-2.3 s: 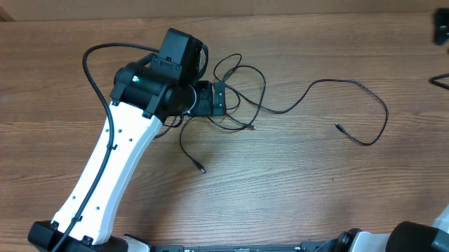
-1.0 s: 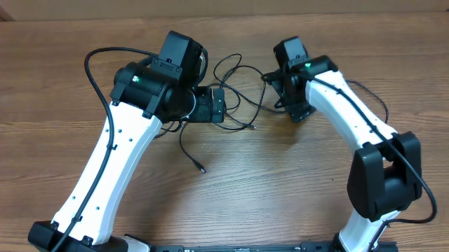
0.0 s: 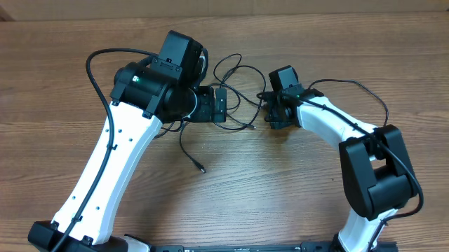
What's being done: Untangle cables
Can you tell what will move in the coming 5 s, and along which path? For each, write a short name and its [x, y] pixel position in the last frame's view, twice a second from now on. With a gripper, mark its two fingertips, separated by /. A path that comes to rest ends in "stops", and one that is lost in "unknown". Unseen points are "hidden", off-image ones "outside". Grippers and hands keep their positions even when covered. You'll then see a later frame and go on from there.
long black USB cable: [312, 104] [306, 90] [311, 78] [330, 97] [340, 122] [340, 122] [340, 122] [340, 122] [340, 122] [335, 105] [330, 83]
robot's left gripper: [188, 113]/[226, 111] [188, 113]/[226, 111] [189, 110]/[228, 108] [188, 113]/[226, 111] [190, 112]/[229, 110] [191, 115]/[230, 113] [186, 112]/[225, 110] [186, 110]/[224, 109] [186, 108]/[225, 107] [186, 107]/[225, 106] [191, 103]/[229, 102]
robot's right gripper: [269, 102]/[274, 118] [260, 98]/[260, 98] [282, 58]/[282, 58] [376, 44]/[376, 44] outside [397, 73]/[419, 95] [359, 114]/[390, 117] [360, 125]/[388, 126] [354, 139]/[372, 140] [352, 127]/[352, 127] [350, 70]/[350, 70]

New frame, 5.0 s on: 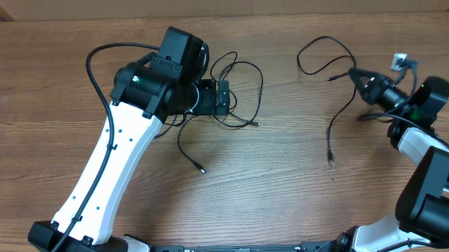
long black USB cable: [330, 83] [378, 86] [426, 88] [445, 90] [445, 90] hidden [445, 90] stops
robot's left gripper: [191, 103]/[229, 102] [199, 111]/[236, 109] [218, 118]/[253, 115] [228, 115]/[260, 114] [231, 103]/[259, 107] [195, 103]/[226, 110] [190, 110]/[223, 118] [191, 118]/[223, 127] [188, 114]/[221, 123] [190, 118]/[216, 124] [176, 114]/[199, 115]
robot's right gripper: [350, 70]/[350, 70] [438, 60]/[438, 60] outside outside [440, 32]/outside [334, 43]/[338, 19] [294, 58]/[290, 14] [265, 14]/[280, 6] [311, 48]/[350, 60] [296, 61]/[335, 66] [246, 84]/[276, 77]

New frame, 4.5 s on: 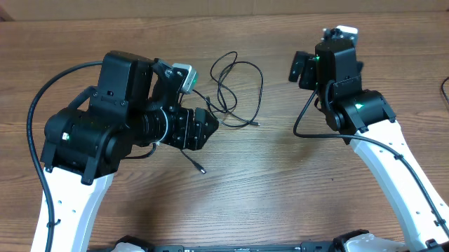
black cable with silver plug: [237, 94] [237, 94] [237, 94] [237, 94] [237, 94] [237, 91] [244, 80] [293, 64] [382, 124] [404, 149] [414, 150]
thin black cable: [207, 121] [207, 121] [207, 121] [207, 121] [208, 120] [209, 114] [213, 108] [218, 115] stops
robot's left gripper: [190, 118]/[216, 124] [176, 114]/[199, 115] [184, 129]/[208, 129] [185, 129]/[210, 130] [185, 126]/[211, 127] [185, 125]/[212, 126] [182, 121]/[210, 122] [187, 125]/[213, 125] [189, 124]/[214, 125] [194, 126]/[219, 126] [196, 127]/[220, 126]
robot's right gripper: [296, 61]/[335, 66] [246, 84]/[276, 77] [218, 113]/[238, 94] [209, 104]/[229, 82] [221, 102]/[221, 102] [224, 84]/[224, 84] [244, 17]/[244, 17] outside outside outside outside

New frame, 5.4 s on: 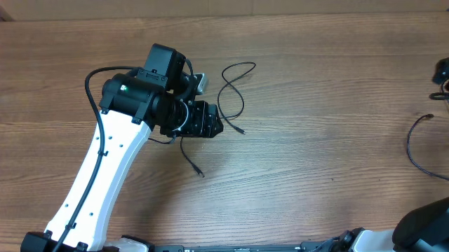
black cable with silver plug: [423, 149] [423, 149] [423, 149] [421, 149] [420, 149] hidden [444, 159] stops
robot's left gripper: [198, 130]/[223, 129] [200, 133]/[224, 133] [200, 133]/[224, 133] [202, 128]/[226, 128] [201, 129]/[225, 129] [199, 137]/[223, 135] [203, 132]/[225, 132] [198, 122]/[220, 123] [191, 127]/[214, 128] stops
robot's right gripper: [439, 67]/outside [414, 103]/[442, 128] [399, 120]/[425, 142] [409, 130]/[409, 131] [423, 118]/[423, 118] outside outside [336, 43]/[362, 46] [255, 73]/[282, 64] [234, 73]/[262, 78] [204, 81]/[222, 95]

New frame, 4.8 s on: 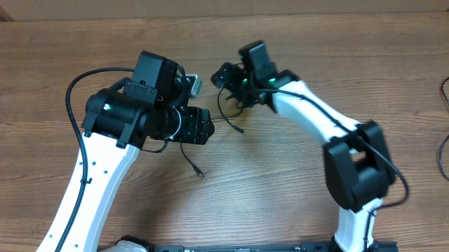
thin black cable: [218, 115] [218, 115] [218, 115] [218, 115] [224, 114] [251, 106] [279, 98] [374, 105] [413, 111] [417, 112] [417, 112]
robot's left gripper: [190, 128]/[213, 130] [190, 128]/[214, 131] [190, 128]/[214, 131] [190, 126]/[215, 129] [191, 121]/[217, 124] [190, 126]/[215, 129] [190, 125]/[215, 129] [194, 126]/[219, 128] [197, 123]/[221, 125] [197, 123]/[222, 125] [200, 126]/[225, 127]
robot's right gripper: [214, 79]/[235, 92] [198, 72]/[213, 83] [207, 86]/[226, 86] [214, 71]/[236, 68] [221, 68]/[229, 68] [233, 60]/[233, 60] [311, 38]/[311, 38] outside outside outside [428, 77]/[433, 110]

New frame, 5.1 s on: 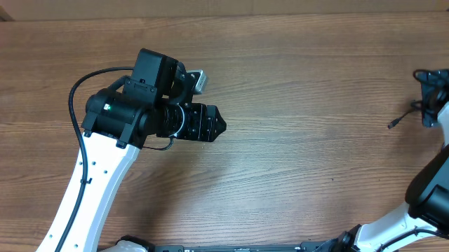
thin black cable: [417, 112] [417, 112] [417, 112] [417, 113] [417, 113] [420, 113] [433, 83] hidden [447, 118] [447, 118] hidden
robot's left gripper: [200, 125]/[226, 127] [201, 123]/[227, 124] [201, 123]/[228, 123] [202, 121]/[228, 121] [202, 122]/[228, 122] [202, 123]/[228, 122] [200, 129]/[227, 127] [204, 126]/[231, 124] [207, 133]/[233, 130] [208, 132]/[231, 130] [171, 135]/[195, 138]
robot's right gripper: [430, 82]/[433, 115] [444, 111]/[444, 124] outside [448, 100]/outside [438, 94]/[441, 125] outside outside outside outside [391, 34]/[389, 43] [287, 41]/[293, 33]

